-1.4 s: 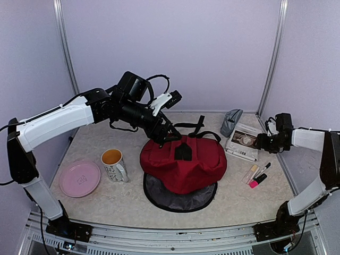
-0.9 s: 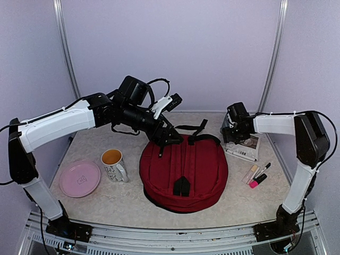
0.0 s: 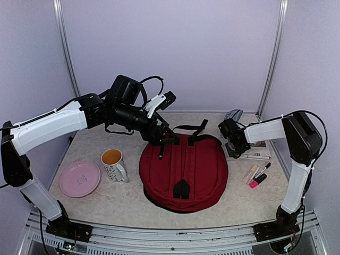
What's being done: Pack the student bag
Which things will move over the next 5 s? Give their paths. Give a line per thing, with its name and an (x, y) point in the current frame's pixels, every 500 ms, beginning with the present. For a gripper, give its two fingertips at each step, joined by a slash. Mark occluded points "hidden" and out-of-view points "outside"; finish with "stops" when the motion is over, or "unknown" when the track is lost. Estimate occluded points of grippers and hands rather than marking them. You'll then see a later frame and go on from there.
red backpack: (184, 172) (184, 172) (184, 172) (184, 172) (182, 173) (175, 174) (170, 175) (169, 174) stops
white book with coffee photo cover: (252, 141) (253, 142) (253, 142) (252, 142) (240, 143) (234, 146) (228, 147) (225, 139) (223, 133) (224, 141) (223, 142)
grey-blue pencil pouch: (231, 122) (231, 122) (231, 122) (230, 122) (226, 121) (225, 121) (224, 120) (221, 118) stops
robot's left gripper: (168, 128)/(177, 139) (167, 127)/(177, 138) (186, 136)/(196, 144) (211, 154)/(223, 159) (211, 157)/(223, 159) (207, 149)/(220, 151) (208, 150)/(221, 151) (205, 149)/(217, 148) stops
robot's right gripper: (240, 149)/(240, 149) (243, 149)/(243, 149) (255, 139)/(271, 140) (253, 140)/(266, 143) (240, 147)/(250, 149) (235, 153)/(245, 154) (237, 148)/(248, 153) (229, 144)/(238, 150) (226, 126)/(234, 133) (228, 137)/(238, 143) (227, 147)/(239, 154)

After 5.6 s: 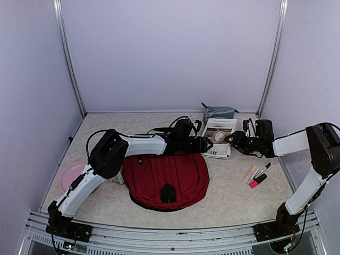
red backpack: (166, 172) (164, 173) (163, 176) (161, 178) stops
white book with coffee photo cover: (219, 138) (218, 139) (217, 145) (218, 149) (220, 149) (222, 145) (225, 119) (227, 96) (232, 95) (236, 96) (231, 107)
robot's left gripper: (202, 148)/(213, 147) (203, 149)/(213, 148) (209, 161)/(217, 161) (214, 174)/(218, 174) (217, 180)/(217, 180) (215, 170)/(215, 171) (218, 142)/(218, 142) (227, 130)/(227, 130) (227, 130)/(230, 132) (205, 154)/(218, 170) (163, 202)/(173, 224)
robot's right gripper: (224, 138)/(230, 144) (223, 138)/(230, 142) (224, 137)/(232, 138) (228, 143)/(237, 145) (233, 154)/(243, 157) (235, 155)/(247, 157) (251, 132)/(256, 128) (240, 126)/(240, 120) (242, 117)/(243, 116) (248, 114)/(249, 114) (242, 122)/(244, 122)

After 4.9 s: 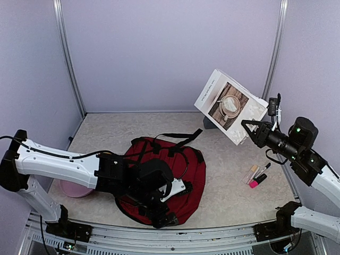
red backpack: (160, 181) (163, 179) (165, 177) (165, 168) (165, 159) (165, 151) (177, 155) (190, 154) (190, 152) (183, 152) (173, 153)
white book with coffee photo cover: (231, 107) (228, 109) (225, 112) (210, 134) (195, 156) (180, 179) (191, 161) (198, 152) (191, 154) (181, 156) (172, 154)
robot's left gripper: (167, 201)/(177, 223) (153, 204)/(159, 219) (168, 189)/(169, 190) (167, 124)/(168, 125) (172, 125)/(173, 125) (172, 126)/(173, 126) (175, 128)/(176, 128) (183, 128)/(184, 129) (174, 124)/(174, 124) (168, 115)/(169, 115) (167, 116)/(168, 116)
robot's right gripper: (243, 122)/(244, 121) (242, 126)/(243, 126) (242, 126)/(243, 125) (254, 113)/(254, 112) (229, 175)/(229, 174) (199, 186)/(200, 186) (197, 167)/(197, 168) (210, 154)/(211, 156) (189, 152)/(195, 157) (191, 156)/(206, 161) (215, 121)/(229, 127)

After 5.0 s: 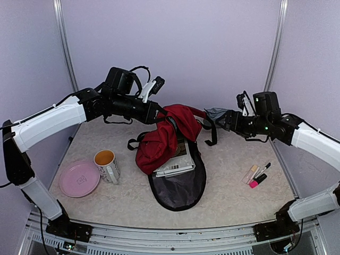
white book with coffee photo cover: (172, 154) (170, 152) (168, 151) (168, 150) (168, 150) (168, 150) (168, 150) (166, 150) (167, 155) stops
grey-blue pencil pouch: (220, 117) (220, 117) (216, 117) (220, 113) (214, 127) (182, 164) (174, 151) (171, 143) (169, 145) (167, 148) (167, 148)
robot's left gripper: (167, 116)/(168, 116) (165, 116)/(166, 116) (165, 117)/(166, 117) (165, 117)/(166, 117) (165, 117)/(165, 117) (166, 118)/(167, 118) (167, 120)/(167, 120) (172, 125)/(172, 125) (169, 121)/(169, 122) (167, 119)/(168, 119) (167, 119)/(168, 119)
robot's right gripper: (215, 121)/(229, 127) (227, 106)/(241, 112) (223, 110)/(234, 117) (223, 115)/(223, 115) (230, 93)/(230, 93) (182, 155)/(182, 155) (188, 132)/(188, 132) (173, 124)/(173, 124) (172, 135)/(176, 136) (186, 135)/(196, 136) (202, 179)/(209, 180)

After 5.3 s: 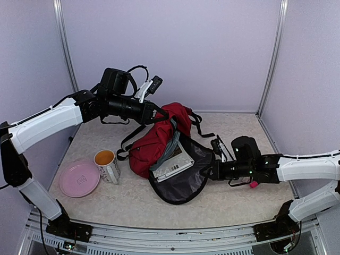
red backpack: (170, 153) (186, 140) (187, 140) (188, 139) (188, 139) (189, 139) (194, 138) stops
white book with coffee photo cover: (167, 156) hidden hidden hidden hidden hidden hidden hidden (198, 147) hidden (198, 147)
robot's left gripper: (167, 117)/(168, 117) (167, 95)/(168, 96) (169, 99)/(170, 100) (164, 78)/(181, 84) (138, 99)/(152, 108) (147, 158)/(159, 172) (168, 160)/(175, 170) (174, 166)/(174, 167) (172, 164)/(172, 164) stops
robot's right gripper: (200, 173)/(200, 173) (211, 103)/(211, 103) (214, 104)/(214, 104) (222, 101)/(222, 101) (223, 99)/(223, 99) (226, 101)/(226, 101) (226, 102)/(226, 102) (222, 97)/(228, 99) (220, 95)/(229, 93) (180, 152)/(180, 135) (179, 181)/(183, 175)

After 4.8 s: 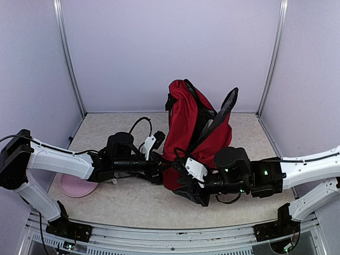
red backpack: (195, 139) (197, 137) (198, 136) (199, 136) (199, 135) (196, 137) (188, 137) (186, 137) (188, 137) stops
robot's left gripper: (172, 162)/(172, 163) (173, 162)/(173, 162) (175, 163)/(175, 164) (175, 163)/(176, 163) (177, 159)/(177, 159) (171, 158)/(177, 166) (152, 130)/(168, 145) (164, 142)/(179, 156) (175, 142)/(176, 143) (169, 149)/(170, 149) (153, 146)/(161, 155)
robot's right gripper: (174, 190)/(177, 181) (184, 165)/(190, 160) (185, 156)/(185, 156) (189, 144)/(189, 144) (200, 125)/(200, 125) (189, 131)/(189, 131) (181, 130)/(181, 130) (178, 130)/(178, 130) (177, 128)/(177, 128) (207, 84)/(207, 84) (217, 86)/(217, 86)

